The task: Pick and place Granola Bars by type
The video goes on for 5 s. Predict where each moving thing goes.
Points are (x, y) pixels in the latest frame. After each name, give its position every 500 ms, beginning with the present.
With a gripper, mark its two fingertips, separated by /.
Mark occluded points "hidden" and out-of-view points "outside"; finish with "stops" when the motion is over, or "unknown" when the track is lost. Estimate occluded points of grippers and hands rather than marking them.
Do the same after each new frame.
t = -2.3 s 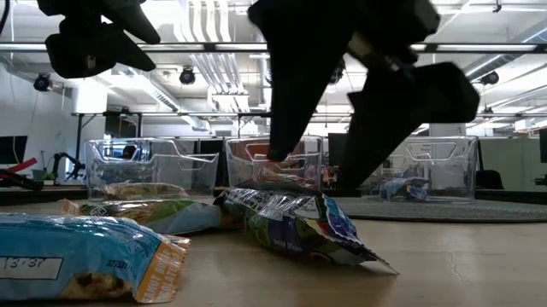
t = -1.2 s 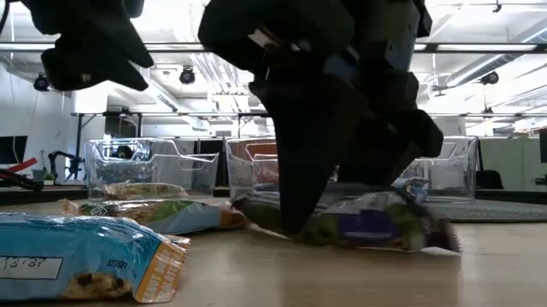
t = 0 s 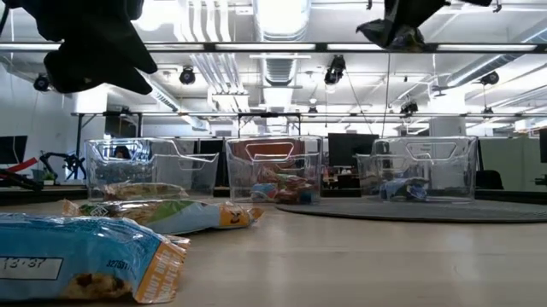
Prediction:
purple and green granola bar: (392, 35) (414, 119) (409, 190) stops
robot's left gripper: (148, 87)/(151, 70) (157, 86)/(164, 71) (171, 92)/(180, 78) (176, 101)/(186, 88) (165, 106)/(173, 92) (151, 102)/(156, 85) (131, 103)/(135, 81) (115, 137)/(121, 114) (164, 80)/(171, 45) (168, 119)/(181, 94) (150, 182)/(165, 169)
robot's right gripper: (384, 47)/(388, 48) (409, 102)/(414, 102) (399, 128)/(413, 127) (322, 89)/(334, 101) (276, 83)/(289, 110) (252, 96)/(264, 132) (210, 36)/(222, 73) outside/(207, 20) outside outside outside

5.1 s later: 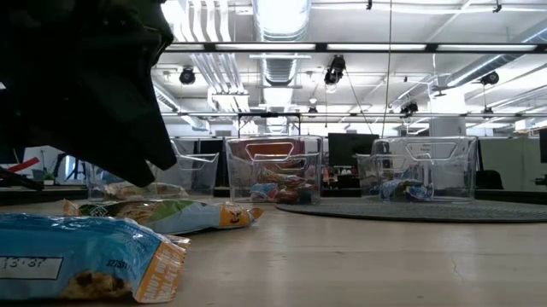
green, white and orange granola bar: (162, 217) (162, 217) (162, 217) (162, 217) (162, 217) (162, 217) (161, 216) (163, 178) (168, 105) (157, 99) (149, 151)
robot's left gripper: (148, 180)/(164, 166) (166, 157)/(185, 138) (163, 176)/(181, 163) (174, 186)/(201, 169) (175, 189)/(201, 173) (170, 209)/(197, 194) (160, 235)/(185, 230) (164, 223)/(174, 221) (184, 70)/(191, 66) (156, 94)/(161, 93) (169, 128)/(175, 125)

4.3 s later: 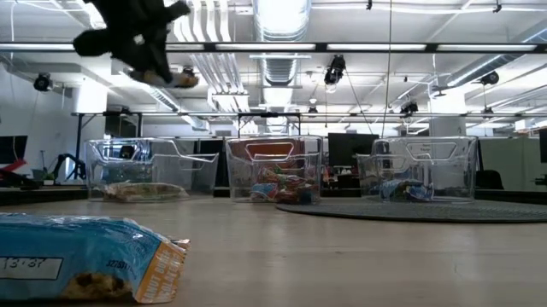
green, white and orange granola bar: (161, 78) (152, 130) (144, 182) (142, 193) stops
robot's left gripper: (164, 76)/(170, 74) (162, 120)/(168, 118) (169, 127)/(180, 122) (199, 55)/(203, 39) (117, 43)/(103, 19) (7, 37)/outside outside outside outside outside outside

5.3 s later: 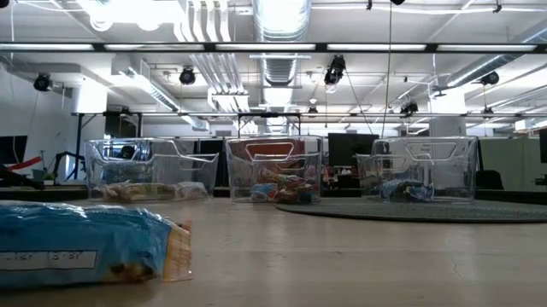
blue granola bar with orange end: (82, 245) (96, 229) (91, 122) (137, 47) (155, 113) (148, 141) (140, 160) (132, 180) stops
robot's left gripper: outside outside (13, 147)/(12, 146) (116, 51)/(119, 49) (137, 108)/(139, 107) (133, 134)/(135, 135) (135, 123)/(143, 123) (171, 16)/(174, 5) outside outside (157, 19)/outside

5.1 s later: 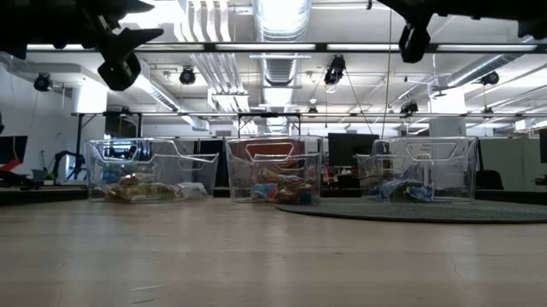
robot's left gripper: (159, 26)/(152, 8) (159, 59)/(155, 43) (149, 65)/(144, 49) (140, 85)/(136, 69) stops
robot's right gripper: outside outside/(397, 11) (418, 18)/(413, 31) (427, 17)/(420, 30) (425, 24)/(418, 37) stops

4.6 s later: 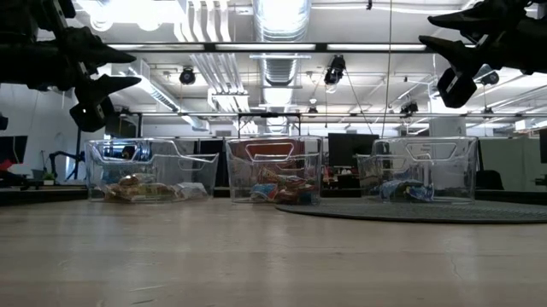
robot's left gripper: (139, 88)/(136, 72) (139, 88)/(136, 72) (139, 88)/(136, 72) (139, 88)/(136, 72) (139, 88)/(136, 72) (139, 88)/(136, 73) (139, 89)/(136, 73) (139, 89)/(136, 73) (139, 89)/(136, 73) (142, 84)/(135, 78) (138, 96)/(128, 91)
robot's right gripper: (425, 24)/(418, 37) (425, 24)/(418, 38) (427, 16)/(420, 29) outside/(432, 4) outside/(441, 8) (437, 49)/(431, 55) (446, 52)/(438, 58) stops

